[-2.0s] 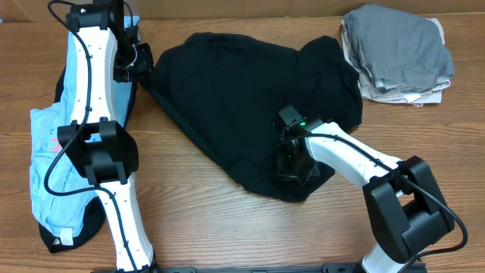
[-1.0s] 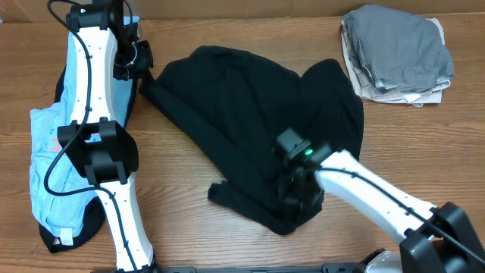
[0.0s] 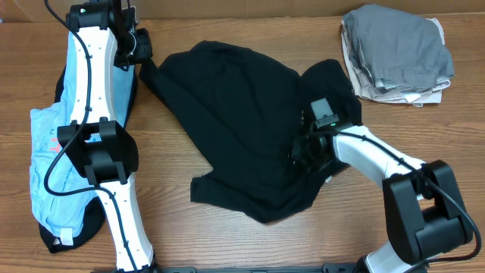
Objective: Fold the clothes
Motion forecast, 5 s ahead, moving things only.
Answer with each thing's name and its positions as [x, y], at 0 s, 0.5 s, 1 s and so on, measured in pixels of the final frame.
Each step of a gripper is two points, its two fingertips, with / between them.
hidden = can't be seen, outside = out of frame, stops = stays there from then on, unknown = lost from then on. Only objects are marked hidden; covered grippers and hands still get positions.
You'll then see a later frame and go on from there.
black t-shirt: [253, 127] [250, 118] [252, 115] [254, 113] [255, 111] [256, 111] [256, 111] [256, 111] [261, 111] [265, 110] [257, 104]
robot's left gripper: [145, 60]/[145, 60] [151, 84]/[151, 84] [169, 99]/[169, 99] [171, 108]/[171, 108] [171, 102]/[171, 102] [166, 83]/[166, 83] [165, 81]/[165, 81] [165, 82]/[165, 81] [165, 81]/[165, 81] [142, 88]/[142, 88] [139, 85]/[139, 85]
robot's right gripper: [289, 158]/[304, 162] [304, 132]/[315, 136] [303, 111]/[314, 114] [305, 110]/[323, 114] [317, 126]/[339, 132] [280, 177]/[304, 180] [282, 188]/[304, 194] [281, 178]/[305, 184] [290, 180]/[295, 181] [325, 187]/[325, 187] [321, 152]/[321, 153]

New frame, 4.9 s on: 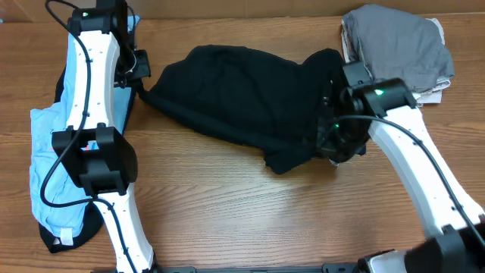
black t-shirt: [258, 102] [255, 108] [254, 112] [255, 112] stops
robot's left gripper: [138, 85]/[138, 85] [137, 91]/[138, 91] [123, 87]/[123, 87] [141, 96]/[141, 96] stops
robot's right gripper: [322, 153]/[322, 153] [323, 164]/[324, 164] [315, 179]/[315, 179] [319, 142]/[319, 142] [316, 132]/[336, 137] [266, 146]/[290, 144] [275, 152]/[299, 149] [269, 147]/[293, 145] [272, 154]/[294, 152] [291, 152]/[301, 152] [307, 132]/[307, 132]

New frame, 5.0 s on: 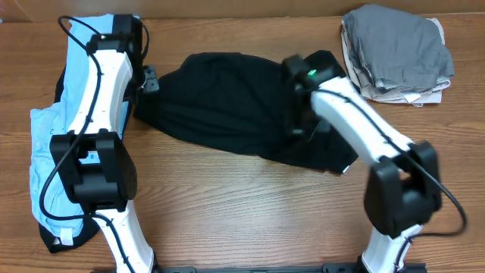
black t-shirt: [256, 108] [267, 87] [260, 88] [248, 130] [250, 80] [259, 19] [255, 27] [242, 59] [244, 78] [249, 117] [250, 126]
robot's left gripper: [141, 96]/[141, 96] [109, 41]/[109, 41] [57, 28]/[57, 28] [65, 34]/[65, 34] outside outside [117, 14]/[117, 14] [125, 52]/[125, 52] [123, 107]/[123, 107] [136, 167]/[136, 167] [141, 171]/[141, 171]
robot's right gripper: [307, 132]/[307, 132] [389, 61]/[389, 61] [472, 76]/[472, 76] [472, 81]/[472, 81] outside outside [357, 19]/[357, 19] [364, 60]/[364, 60] [381, 108]/[382, 108] [371, 177]/[371, 177] [364, 170]/[364, 170]

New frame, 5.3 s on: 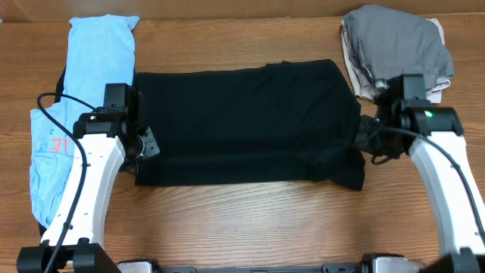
robot's left gripper: [142, 158]/[142, 158] [143, 141]/[143, 141] [148, 139]/[149, 139] [136, 129]/[161, 120] [123, 65]/[156, 59] [141, 59]/[169, 55] [137, 59]/[162, 58] [140, 73]/[162, 72] [151, 74]/[151, 74] [149, 83]/[149, 83] [150, 86]/[150, 86]
robot's right gripper: [356, 145]/[357, 145] [347, 120]/[347, 120] [342, 125]/[342, 125] [331, 125]/[353, 131] [344, 79]/[374, 81] [335, 80]/[365, 80] [339, 74]/[368, 74] [340, 71]/[369, 70] [342, 61]/[367, 61] [314, 45]/[340, 44] [305, 60]/[328, 59]

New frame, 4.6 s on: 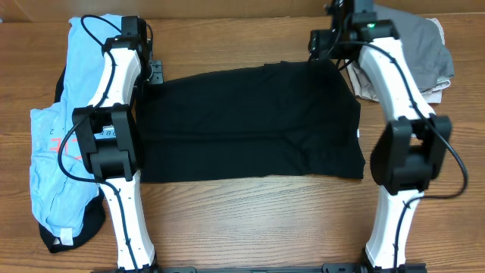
black t-shirt: [250, 123] [250, 123] [250, 123] [250, 123] [249, 127] [247, 129] [245, 130] [244, 131] [242, 130] [242, 129] [240, 119]
robot's left gripper: [149, 84]/[149, 84] [150, 87]/[150, 87] [150, 88]/[150, 88] [150, 89]/[150, 89] [150, 92]/[150, 92] [150, 96]/[150, 96] [150, 93]/[150, 93] [150, 93]/[150, 93] [149, 92]/[149, 92] [147, 92]/[147, 92] [136, 57]/[136, 57]
robot's right gripper: [309, 51]/[334, 50] [305, 63]/[328, 62] [322, 63]/[343, 63] [315, 65]/[318, 65] [327, 64]/[327, 64] [294, 118]/[294, 118] [288, 119]/[305, 119] [293, 100]/[317, 102] [293, 101]/[309, 104] [304, 99]/[304, 99] [320, 40]/[320, 41]

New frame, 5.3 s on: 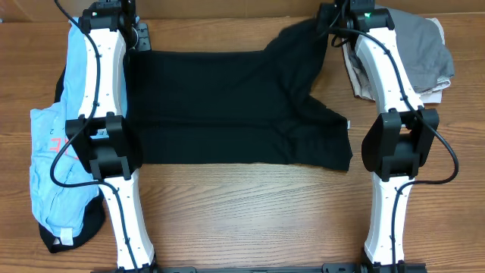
black t-shirt: [238, 106] [241, 100] [242, 111] [243, 114] [244, 116] [244, 116] [244, 116] [246, 108] [247, 108] [247, 114] [246, 125]
robot's left gripper: [136, 47]/[136, 47] [137, 51]/[137, 51] [139, 71]/[139, 71] [139, 95]/[139, 95] [139, 87]/[139, 87] [139, 84]/[139, 84] [140, 82]/[140, 82] [140, 80]/[140, 80] [140, 81]/[140, 81] [136, 91]/[136, 91] [131, 92]/[132, 92]
robot's right gripper: [325, 18]/[325, 18] [335, 3]/[335, 3] [337, 56]/[341, 56] [326, 56]/[337, 57] [299, 71]/[320, 68] [286, 82]/[303, 74] [292, 79]/[292, 79] [295, 49]/[295, 49] [302, 30]/[302, 30] [324, 60]/[324, 60] [322, 116]/[322, 116]

